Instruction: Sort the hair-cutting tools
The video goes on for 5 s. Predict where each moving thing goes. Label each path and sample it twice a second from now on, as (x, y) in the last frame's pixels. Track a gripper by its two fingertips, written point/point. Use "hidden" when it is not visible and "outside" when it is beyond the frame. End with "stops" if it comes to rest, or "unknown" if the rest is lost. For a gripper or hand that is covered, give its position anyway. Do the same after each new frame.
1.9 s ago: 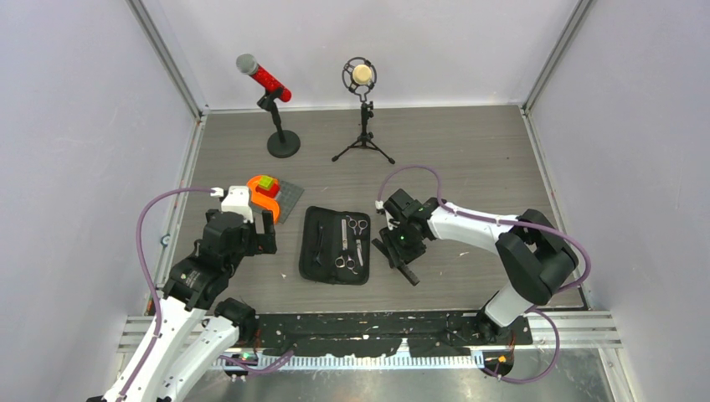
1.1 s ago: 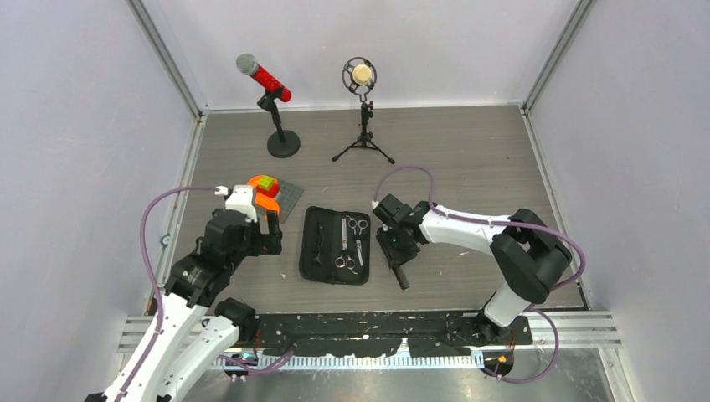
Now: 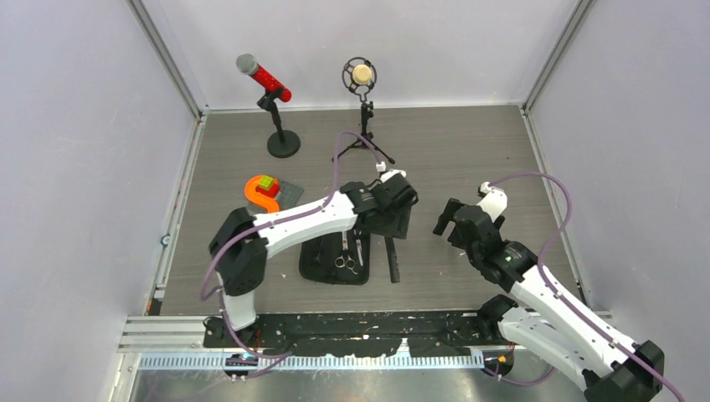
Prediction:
robot's left gripper: (379, 230)/(401, 234) (382, 240)/(399, 244) (381, 249)/(396, 253) (381, 245)/(389, 250) (380, 244)/(387, 249) (375, 239)/(390, 249) (382, 236)/(398, 243) (380, 243)/(391, 247) (384, 244)/(390, 246) (396, 241)/(397, 241) (372, 259)/(389, 266)

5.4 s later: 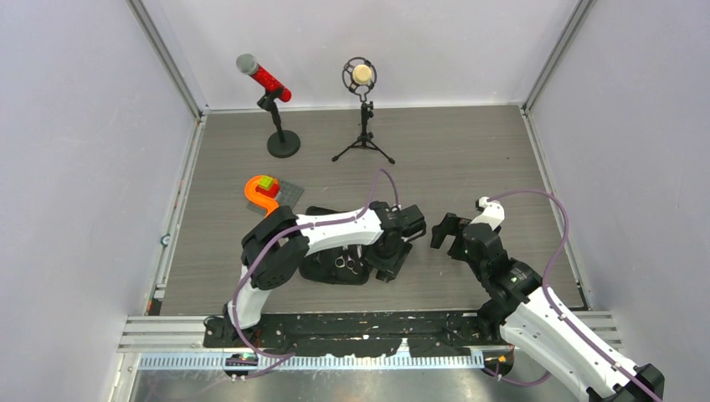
black comb: (394, 255) (395, 256) (397, 256) (398, 256) (400, 257) (401, 257) (402, 257) (404, 258) stops
robot's left gripper: (372, 271)/(388, 279) (376, 272)/(388, 279) (376, 270)/(384, 275) (376, 262)/(382, 266) (377, 255)/(382, 257) (377, 256)/(394, 264) (376, 260)/(389, 266) (375, 261)/(382, 265) (369, 260)/(374, 263) (369, 260)/(373, 262) (348, 239)/(375, 249)
robot's right gripper: (433, 233)/(464, 240) (432, 233)/(462, 240) (432, 233)/(463, 241) (433, 233)/(463, 241) (433, 233)/(463, 241) (432, 234)/(463, 241) (432, 233)/(463, 241) (432, 233)/(463, 241) (432, 233)/(462, 240) (430, 234)/(461, 241) (416, 247)/(443, 246)

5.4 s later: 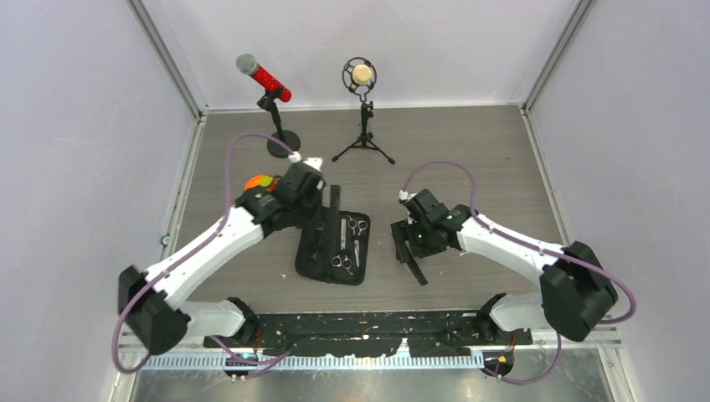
robot's left gripper: (306, 221)/(338, 222) (252, 225)/(285, 221) (250, 239)/(283, 237) (256, 240)/(288, 238) (262, 239)/(293, 238) (260, 239)/(292, 238) (256, 240)/(289, 240) (259, 240)/(291, 240) (271, 241)/(301, 239) (280, 242)/(308, 239) (282, 244)/(309, 240)
robot's right gripper: (400, 260)/(423, 253) (402, 269)/(419, 263) (404, 269)/(410, 267) (403, 268)/(407, 266) (401, 262)/(402, 261) (387, 260)/(404, 255) (390, 261)/(405, 257) (395, 258)/(398, 258) (395, 254)/(396, 253) (387, 247)/(388, 246) (389, 249)/(403, 246)

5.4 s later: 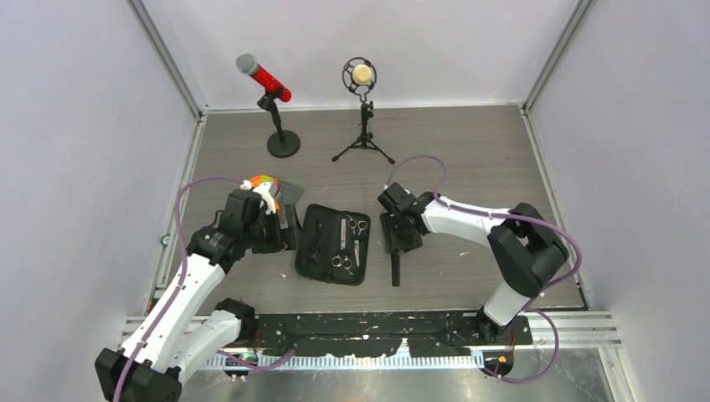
robot's left gripper: (281, 244)/(308, 240) (281, 244)/(309, 241) (296, 246)/(322, 243) (325, 249)/(351, 247) (371, 244)/(390, 247) (378, 242)/(393, 245) (379, 245)/(390, 247) (382, 244)/(389, 246) (385, 241)/(385, 241) (370, 252)/(389, 259) (376, 260)/(393, 268)
robot's right gripper: (389, 253)/(405, 250) (390, 250)/(395, 249) (384, 253)/(386, 253) (390, 248)/(399, 247) (425, 231)/(457, 238) (433, 237)/(465, 244) (434, 241)/(466, 248) stops

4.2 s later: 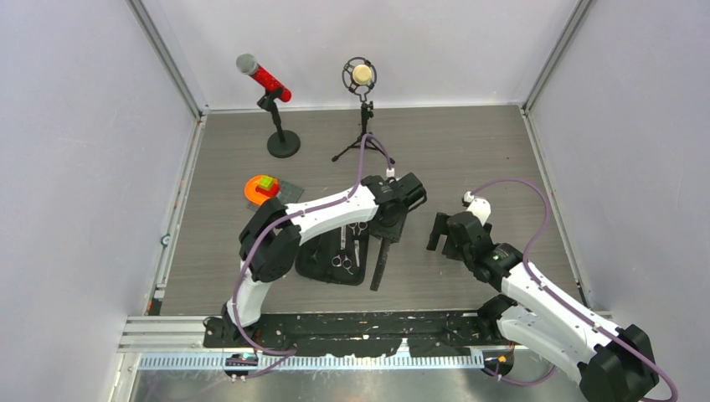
robot's left gripper: (381, 237)/(391, 240) (372, 258)/(390, 266) (382, 262)/(390, 266) (377, 258)/(378, 258) (375, 245)/(388, 251) (385, 243)/(398, 251) (395, 246)/(397, 247) (389, 243)/(393, 244) (374, 248)/(388, 255) (368, 261)/(381, 270) (375, 265)/(381, 269)
robot's right gripper: (431, 239)/(462, 246) (431, 242)/(462, 248) (430, 242)/(461, 249) (430, 242)/(461, 249) (429, 243)/(459, 249) (428, 243)/(459, 249) (428, 243)/(458, 249) (415, 243)/(445, 248) (405, 250)/(430, 254) stops

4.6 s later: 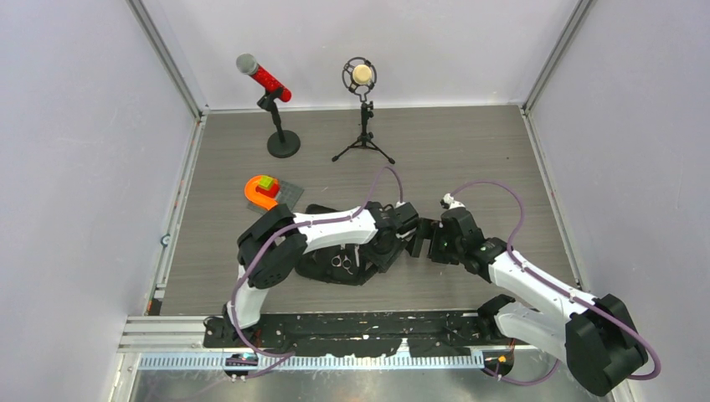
black comb: (382, 261) (382, 262) (384, 255) (389, 246) stops
robot's left gripper: (370, 261)/(381, 269) (375, 264)/(381, 268) (382, 250)/(385, 251) (383, 246)/(386, 247) (389, 240)/(399, 244) stops

